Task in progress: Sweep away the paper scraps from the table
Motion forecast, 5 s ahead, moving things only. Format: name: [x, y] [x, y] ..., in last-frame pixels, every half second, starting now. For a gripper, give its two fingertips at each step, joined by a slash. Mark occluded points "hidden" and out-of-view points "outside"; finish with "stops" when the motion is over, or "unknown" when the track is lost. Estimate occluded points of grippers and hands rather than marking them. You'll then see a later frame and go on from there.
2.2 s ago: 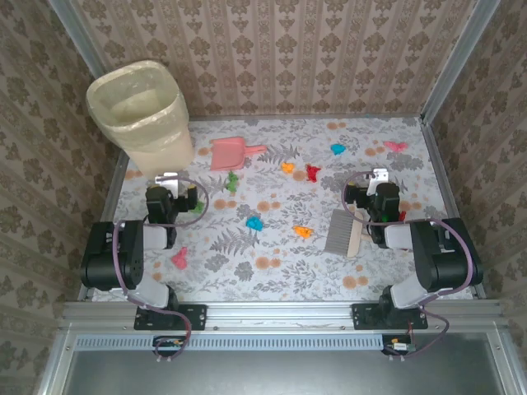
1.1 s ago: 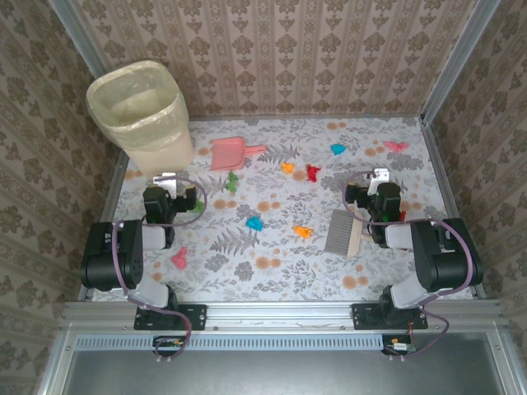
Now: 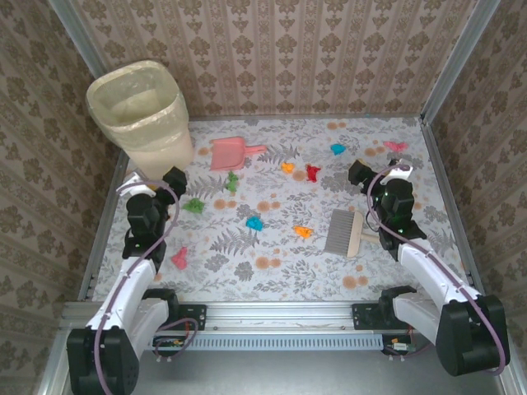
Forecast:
hand brush with grey bristles: [354, 235] [354, 235] [354, 235] [354, 235] [354, 235] [354, 235] [354, 234] [353, 234] [352, 234] [350, 232] [341, 213]
robot's left gripper: [153, 183]/[174, 168] [199, 191]/[224, 180] [206, 210]/[234, 203] [209, 215]/[237, 208] stops
robot's right gripper: [359, 161]/[385, 171] [339, 157]/[364, 166] [340, 188]/[365, 194] [373, 221]/[388, 229] [364, 230]/[375, 235] [368, 232]/[378, 236] [366, 235]/[375, 237] [365, 240]/[369, 241] [362, 250]/[362, 250] [360, 248]/[361, 248] [350, 226]/[351, 226]

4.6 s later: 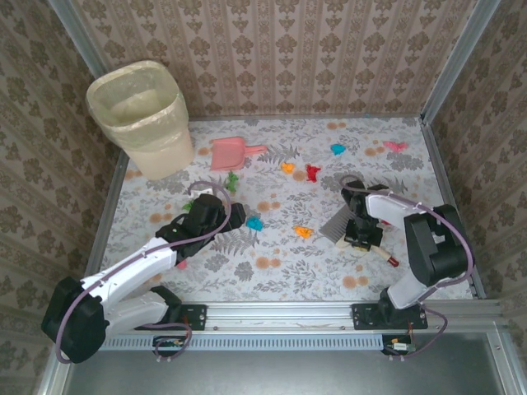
hand brush with grey bristles: [350, 231] [339, 208] [337, 207] [337, 207] [336, 205] [334, 205] [335, 200] [337, 192] [336, 174] [338, 159] [331, 158]
robot's left gripper: [211, 217]/[238, 210] [211, 217]/[238, 210] [211, 217]/[238, 210] [211, 216]/[239, 210] [211, 216]/[239, 210] [211, 214]/[238, 208] [213, 212]/[240, 206] [236, 210]/[258, 208] [273, 181]/[294, 174] [287, 136]/[304, 128] [287, 157]/[302, 152]
robot's right gripper: [360, 248]/[361, 248] [346, 216]/[346, 216] [346, 202]/[352, 204] [349, 210]/[361, 210] [345, 214]/[358, 213] [343, 216]/[353, 215] [344, 216]/[349, 216] [343, 212]/[347, 212] [332, 194]/[336, 196] [335, 173]/[339, 175] [323, 179]/[327, 181]

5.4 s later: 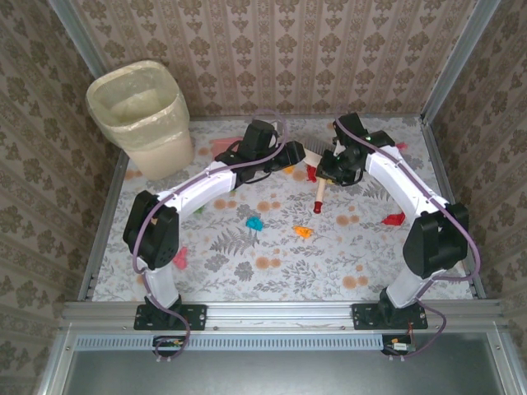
hand brush with grey bristles: [323, 160] [323, 159] [322, 160] [320, 160] [317, 160] [306, 159] [278, 157] [250, 155] [234, 154] stops
robot's left gripper: [290, 158]/[303, 153] [294, 158]/[305, 152] [299, 161]/[308, 155] [299, 162]/[308, 156] [302, 159]/[304, 158] [290, 160]/[293, 157] [271, 154]/[272, 151] [230, 162]/[230, 158] [213, 162]/[213, 158] stops
robot's right gripper: [319, 177]/[323, 179] [318, 176]/[322, 178] [317, 177]/[321, 179] [315, 178]/[319, 180] [314, 177]/[318, 179] [305, 174]/[323, 181] [315, 183]/[331, 185] [280, 178]/[296, 176] [258, 180]/[272, 177] [251, 177]/[265, 175] [253, 176]/[259, 176]

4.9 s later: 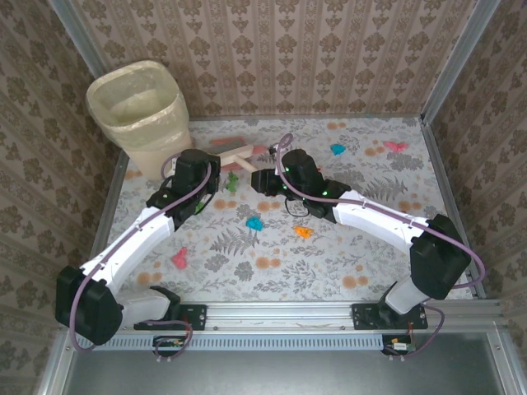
hand brush with grey bristles: [236, 154] [244, 153] [293, 147] [342, 159] [345, 162] [342, 162] stops
robot's left gripper: [216, 164]/[216, 160] [215, 169]/[217, 152] [226, 152]/[242, 131] [232, 159]/[249, 135] [251, 160]/[259, 139] [258, 157]/[262, 138] [259, 148]/[261, 132] [259, 150]/[261, 132] [249, 159]/[252, 140] [245, 163]/[250, 142] [258, 156]/[265, 134]
robot's right gripper: [252, 177]/[260, 176] [256, 176]/[262, 175] [304, 169]/[311, 168] [350, 193]/[357, 194] [344, 198]/[351, 198] stops

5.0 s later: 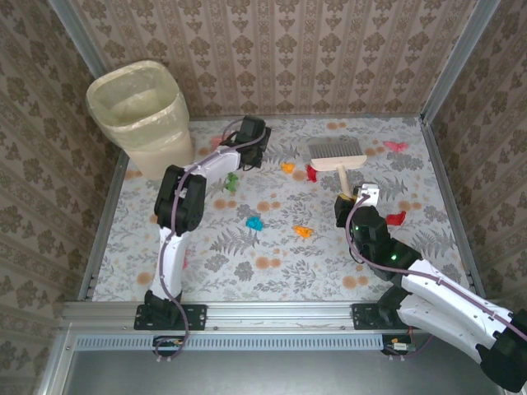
hand brush with grey bristles: [339, 162] [339, 162] [339, 163] [339, 163] [339, 163] [340, 163] [340, 162] [343, 162] [355, 162] [373, 165] [401, 169]
pink dustpan: [232, 150] [232, 150] [231, 150] [231, 149] [231, 148] [235, 146] [239, 143] [248, 145] [279, 170] [322, 197] [360, 201]
robot's left gripper: [258, 157]/[264, 135] [261, 157]/[266, 135] [259, 154]/[263, 134] [257, 154]/[260, 141] [257, 155]/[259, 146] [259, 156]/[261, 150] [260, 157]/[263, 152] [269, 166]/[274, 162] [271, 205]/[277, 203] [310, 231]/[315, 232] [345, 227]/[351, 228]
robot's right gripper: [342, 195]/[349, 196] [342, 195]/[349, 196] [342, 197]/[349, 197] [342, 197]/[349, 197] [342, 196]/[349, 197] [342, 196]/[349, 197] [342, 196]/[349, 197] [343, 196]/[350, 196] [352, 195]/[359, 196] [370, 198]/[378, 200] [390, 201]/[397, 204]

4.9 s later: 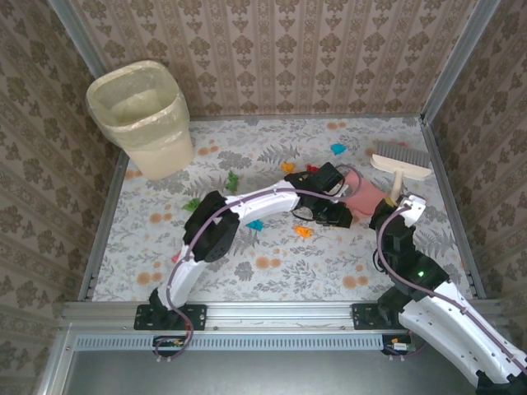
hand brush with grey bristles: [400, 168] [402, 171] [409, 174] [413, 179] [410, 180] [409, 180] [408, 180] [408, 180] [408, 180] [401, 179] [392, 178]
pink dustpan: [360, 199] [360, 209] [361, 214] [366, 216] [361, 214] [361, 213] [361, 213] [360, 211] [357, 211] [331, 191] [295, 179]
robot's left gripper: [343, 227]/[348, 227] [339, 228]/[349, 228] [329, 231]/[347, 239] [339, 226]/[358, 243] [338, 229]/[354, 242] [338, 230]/[355, 243] [339, 229]/[353, 239] [341, 230]/[349, 236] [336, 231]/[340, 234] [319, 211]/[324, 214] [255, 204]/[260, 205]
robot's right gripper: [388, 200]/[395, 203] [390, 202]/[397, 205] [395, 202]/[402, 206] [399, 205]/[406, 210] [398, 206]/[404, 211] [397, 206]/[403, 211] [396, 206]/[402, 211] [396, 206]/[402, 211] [396, 206]/[402, 211] [394, 205]/[400, 210] [370, 195]/[376, 199]

